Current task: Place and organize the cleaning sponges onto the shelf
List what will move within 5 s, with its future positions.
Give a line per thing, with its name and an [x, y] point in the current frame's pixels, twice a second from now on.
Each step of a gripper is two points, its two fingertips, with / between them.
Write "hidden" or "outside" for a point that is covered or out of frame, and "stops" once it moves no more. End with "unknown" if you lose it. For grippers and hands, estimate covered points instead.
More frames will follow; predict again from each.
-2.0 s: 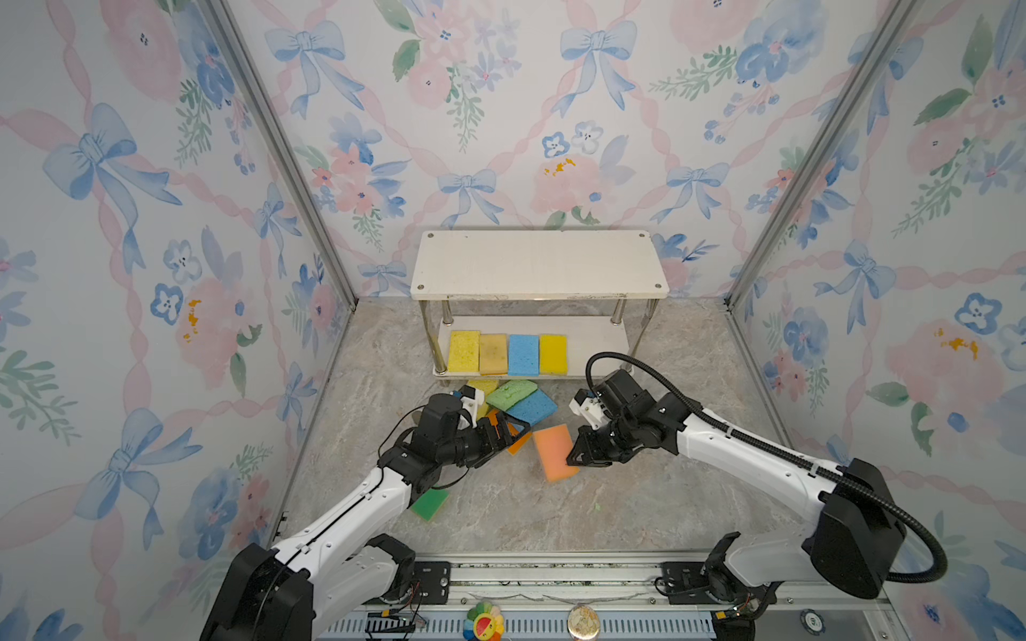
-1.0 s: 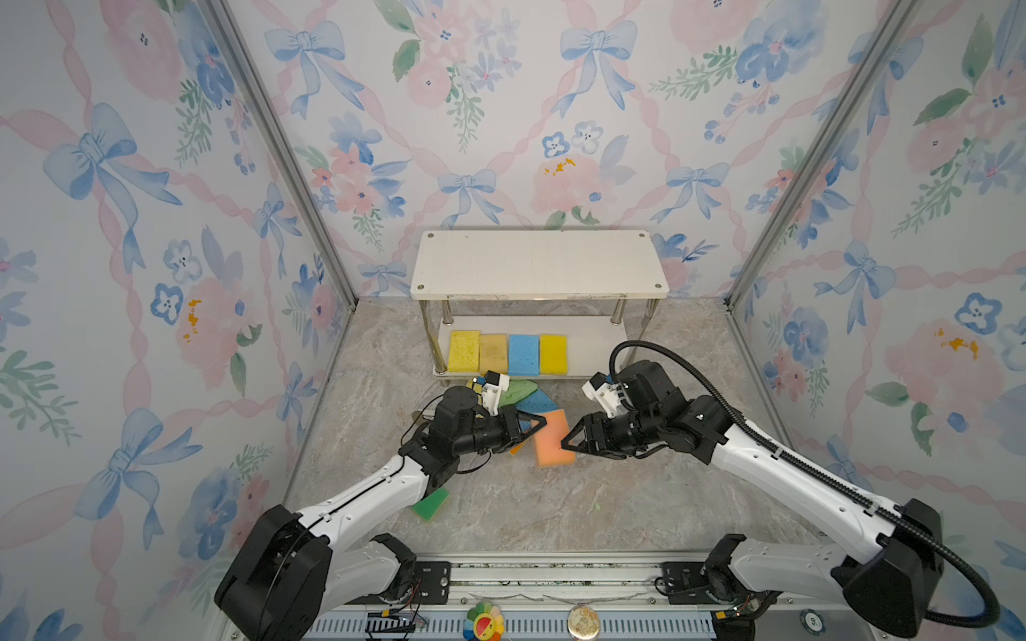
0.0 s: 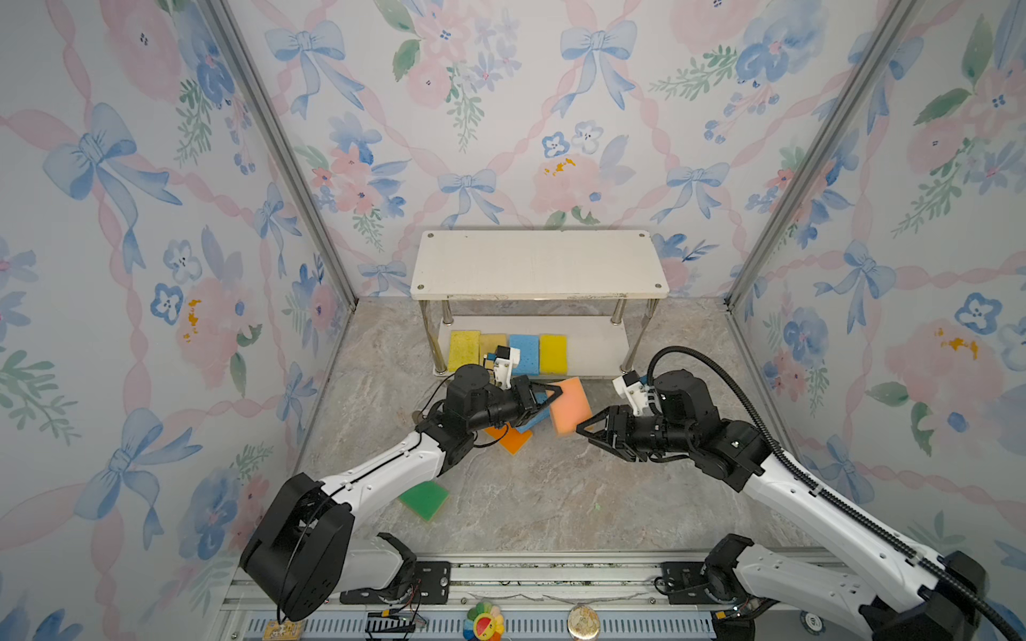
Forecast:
salmon pink sponge: [569, 405] [575, 404] [580, 405] [594, 385] [596, 360] [587, 351] stops
robot's left gripper: [560, 391]/[560, 391] [565, 392]/[565, 392] [570, 392]/[570, 391] [546, 382]/[560, 364] [506, 400]/[523, 382] [484, 404]/[499, 384] [484, 412]/[499, 392] [482, 413]/[497, 393] [482, 416]/[497, 396] stops
robot's right gripper: [577, 430]/[588, 440] [588, 421]/[595, 428] [594, 427]/[595, 428] [605, 417]/[605, 417] [604, 378]/[604, 378] [593, 367]/[593, 367] [589, 367]/[589, 367] [581, 359]/[595, 376] [578, 353]/[592, 371] [570, 348]/[584, 366] [567, 348]/[580, 367]

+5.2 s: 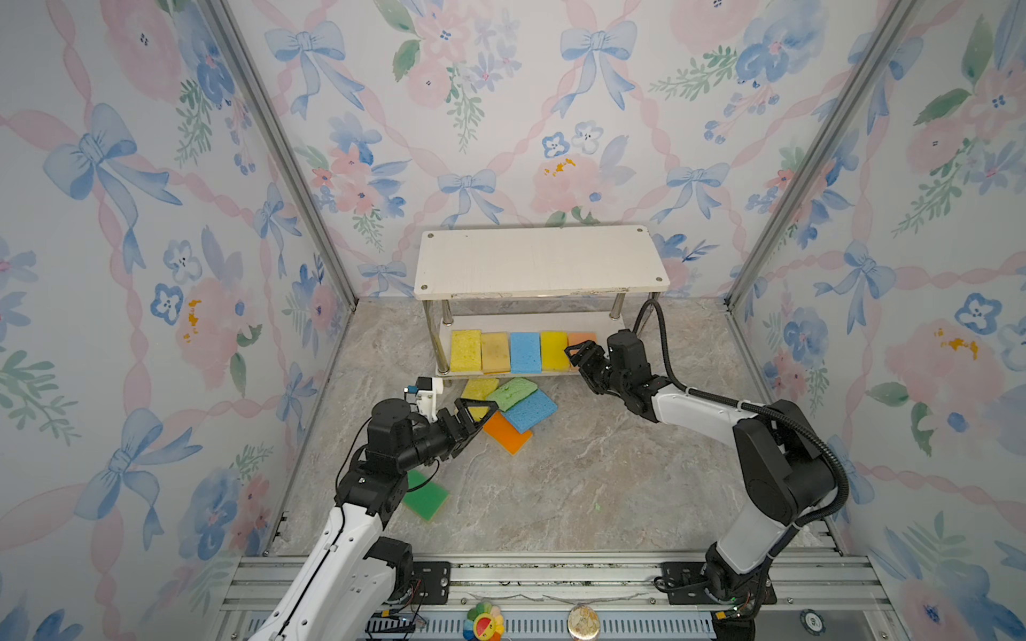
dark green sponge: [425, 498] [425, 498] [425, 498] [425, 498] [426, 496] [433, 484] [452, 469] [480, 443] [510, 414] [527, 400] [535, 397]
robot's left gripper: [481, 424]/[496, 405] [468, 435]/[487, 413] [426, 470]/[454, 439] [412, 503]/[438, 467] [417, 511]/[437, 480] [429, 497]/[435, 487] [444, 482]/[445, 481] [508, 416]/[509, 415] [517, 416]/[517, 416] stops
robot's right gripper: [565, 350]/[579, 368] [577, 365]/[597, 381] [546, 431]/[567, 435] [531, 438]/[548, 441] [536, 438]/[550, 439] [540, 433]/[552, 435] [546, 431]/[560, 433] [548, 425]/[567, 428] [542, 424]/[557, 426] [537, 421]/[554, 423] [532, 425]/[539, 426]

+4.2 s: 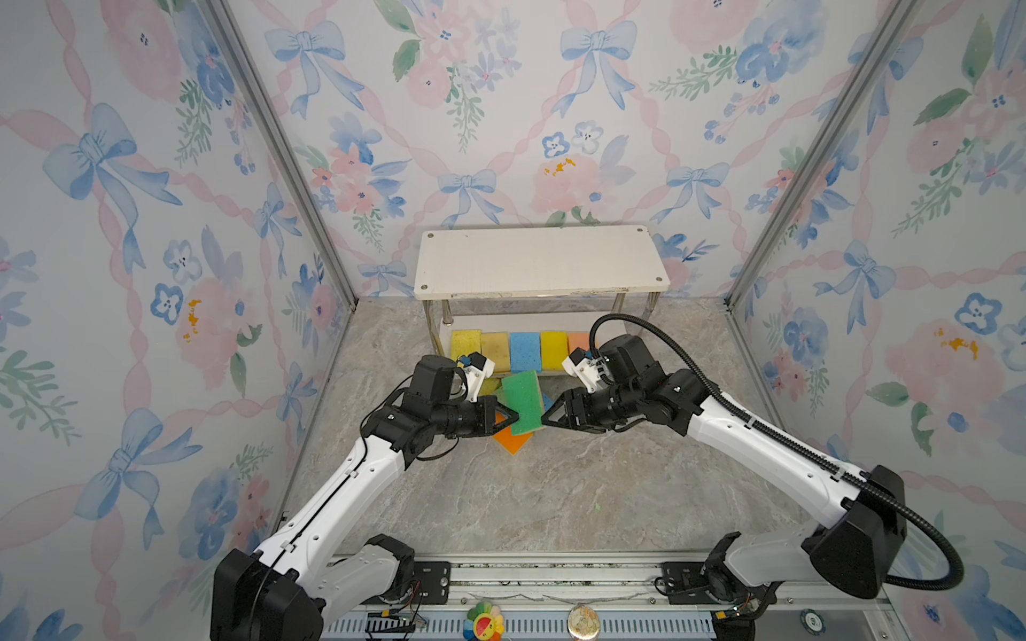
dark green sponge: [523, 402] [531, 399] [539, 396] [531, 347] [506, 276] [493, 277] [480, 279] stops
robot's left gripper: [517, 416]/[517, 416] [518, 416]/[518, 416] [512, 419]/[521, 417] [471, 432]/[498, 418] [469, 440]/[496, 426] [470, 443]/[495, 428] [446, 368]/[471, 356] [443, 324]/[465, 303] [461, 321]/[470, 302] [465, 308]/[472, 293] [469, 297]/[471, 291]
robot's right gripper: [542, 421]/[558, 424] [532, 424]/[546, 426] [535, 424]/[538, 425] [552, 372]/[555, 372] [486, 286]/[489, 287] [465, 273]/[475, 283] [478, 279]/[494, 293] [491, 284]/[510, 299] [539, 289]/[556, 303] [568, 307]/[584, 321] [574, 301]/[589, 315]

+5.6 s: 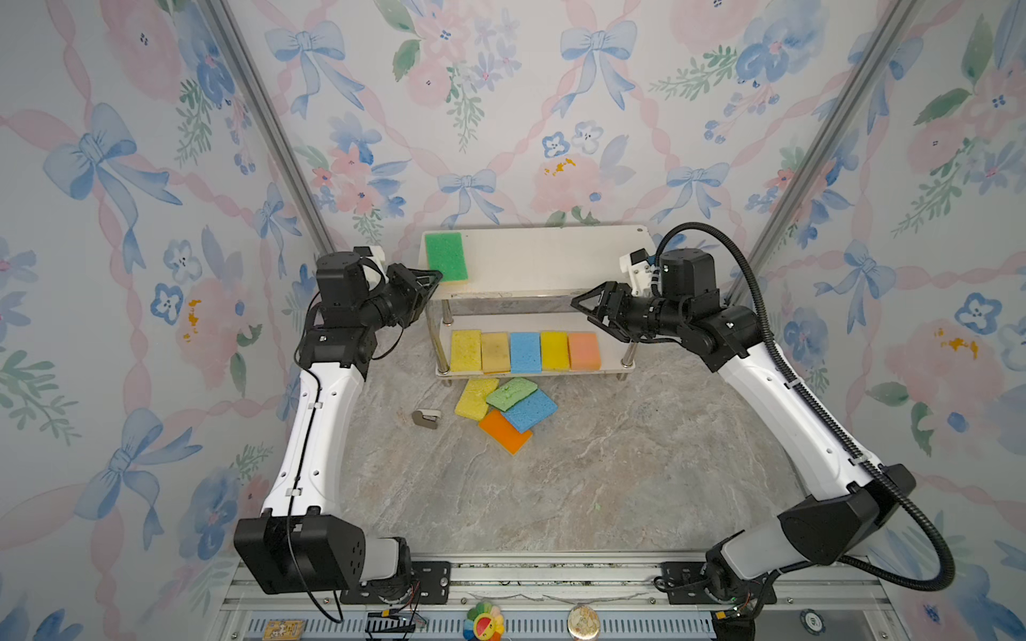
robot's left gripper: [439, 278]/[441, 274] [435, 279]/[436, 274] [431, 293]/[435, 278] [419, 304]/[429, 273] [433, 318]/[435, 312] [440, 304]/[440, 304] [440, 300]/[440, 300] [445, 298]/[445, 298] [446, 312]/[446, 312] [458, 407]/[471, 389] [459, 414]/[476, 394]
robot's right gripper: [573, 302]/[589, 316] [573, 303]/[588, 317] [575, 307]/[590, 320] [577, 306]/[592, 319] [577, 306]/[593, 320] [581, 305]/[596, 319] [585, 303]/[600, 317] [585, 307]/[599, 321] [591, 316]/[607, 329] [568, 410]/[589, 426] [536, 412]/[551, 431]

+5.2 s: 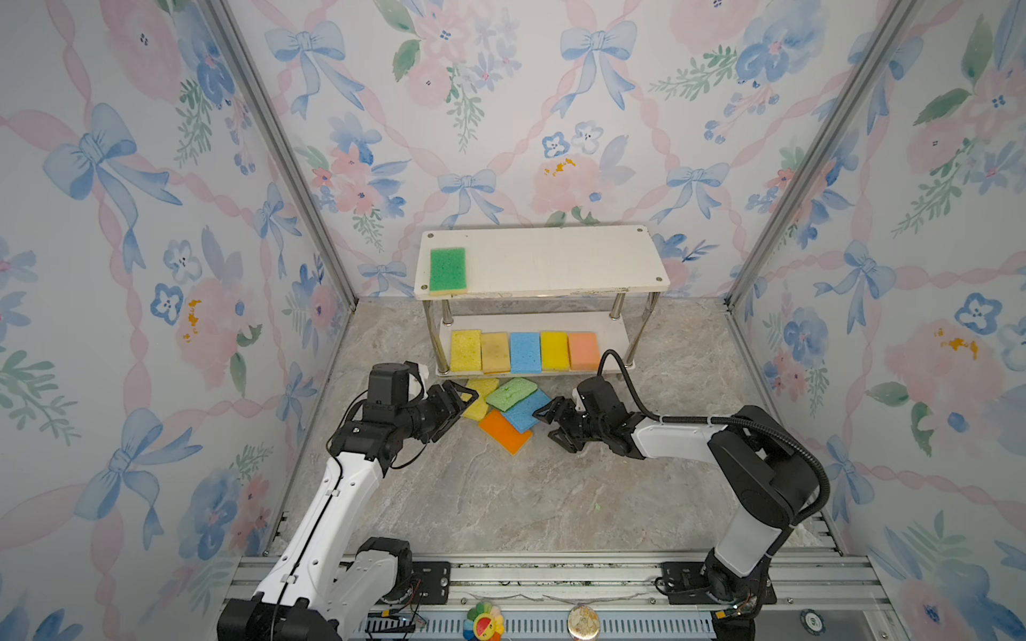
blue sponge: [531, 410] [530, 410] [529, 412] [534, 425] [567, 432] [572, 402] [545, 384] [532, 385] [529, 382] [527, 377] [527, 365]
light green sponge: [511, 393] [511, 393] [510, 395] [510, 415] [522, 439] stops
bright orange sponge: [507, 431] [507, 431] [507, 435] [515, 457] [531, 481] stops
robot's left gripper: [459, 413]/[476, 393] [461, 409]/[478, 390] [461, 409]/[478, 390] [461, 409]/[478, 390] [467, 415]/[485, 397] [500, 398]/[516, 383] [519, 385]/[525, 377] [524, 377]/[524, 377] [520, 371]/[520, 371] stops
robot's right gripper: [533, 415]/[548, 435] [527, 413]/[536, 430] [530, 422]/[532, 426] [534, 438]/[536, 439] [581, 444]/[584, 445] [584, 402]/[587, 402] [548, 399]/[550, 399] [537, 396]/[549, 399] [544, 403]/[559, 408] [538, 406]/[549, 409] [534, 406]/[543, 409]

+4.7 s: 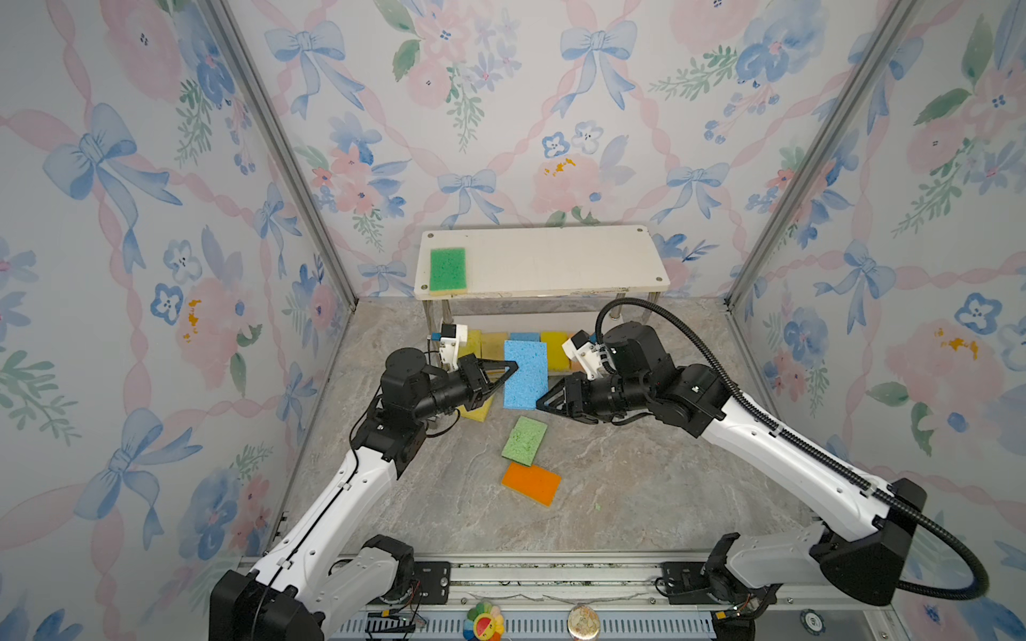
blue sponge: [526, 375] [528, 358] [531, 342] [534, 325] [520, 306] [505, 287] [497, 276] [497, 276] [492, 273] stops
robot's left gripper: [516, 367]/[516, 367] [516, 367]/[516, 367] [507, 368]/[512, 359] [465, 373]/[477, 356] [466, 399]/[479, 378] [468, 404]/[482, 382] [468, 405]/[482, 383] [468, 397]/[484, 376] [471, 391]/[485, 373] [470, 390]/[484, 372] [453, 390]/[468, 369]
robot's right gripper: [537, 406]/[547, 409] [532, 408]/[538, 410] [540, 403]/[540, 403] [549, 359]/[550, 359] [516, 306]/[517, 306] [510, 292]/[517, 296] [510, 294]/[528, 301] [499, 273]/[521, 281] [490, 268]/[511, 278] [495, 266]/[516, 276] [482, 285]/[504, 291]

